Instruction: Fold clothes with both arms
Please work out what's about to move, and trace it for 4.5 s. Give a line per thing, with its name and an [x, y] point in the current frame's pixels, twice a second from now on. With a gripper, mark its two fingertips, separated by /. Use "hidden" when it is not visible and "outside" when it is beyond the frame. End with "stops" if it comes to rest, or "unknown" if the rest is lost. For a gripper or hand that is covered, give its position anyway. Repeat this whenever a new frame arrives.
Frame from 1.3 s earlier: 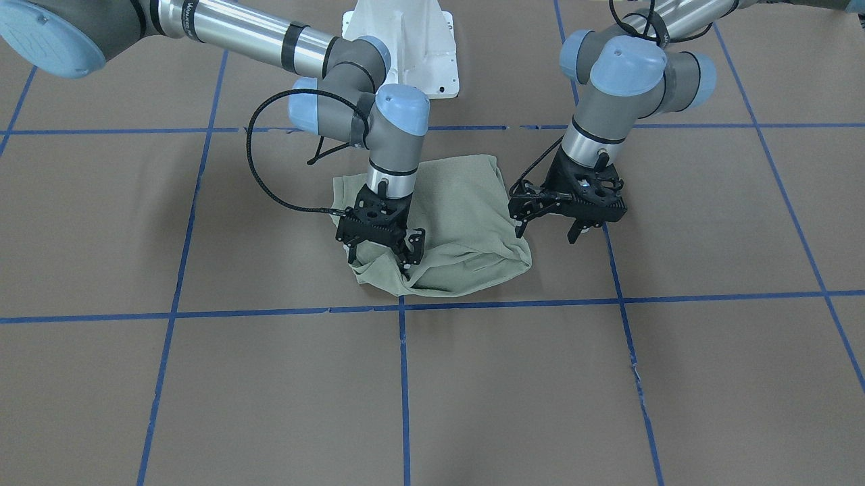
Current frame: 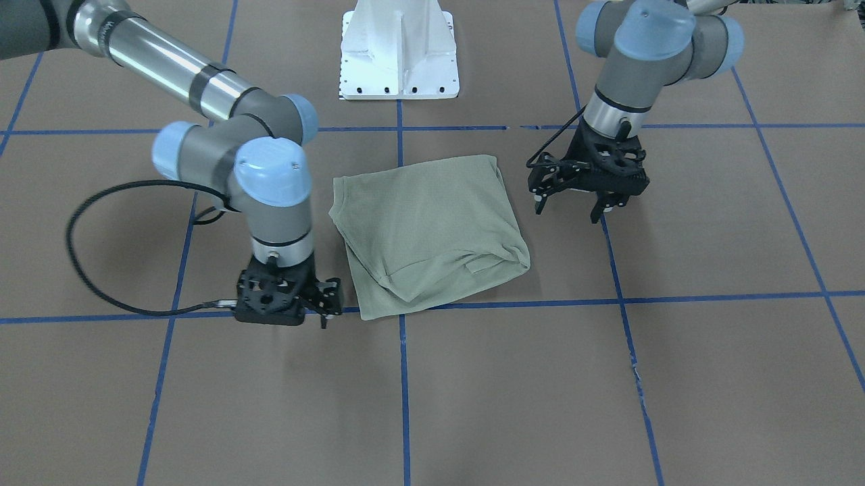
robot's left gripper: [608, 217]/[557, 207] [736, 208]/[678, 195] [826, 185]/[769, 179] outside/[839, 165] outside stops
robot's right gripper: [299, 315]/[242, 313] [120, 274]/[49, 281] outside outside outside stops

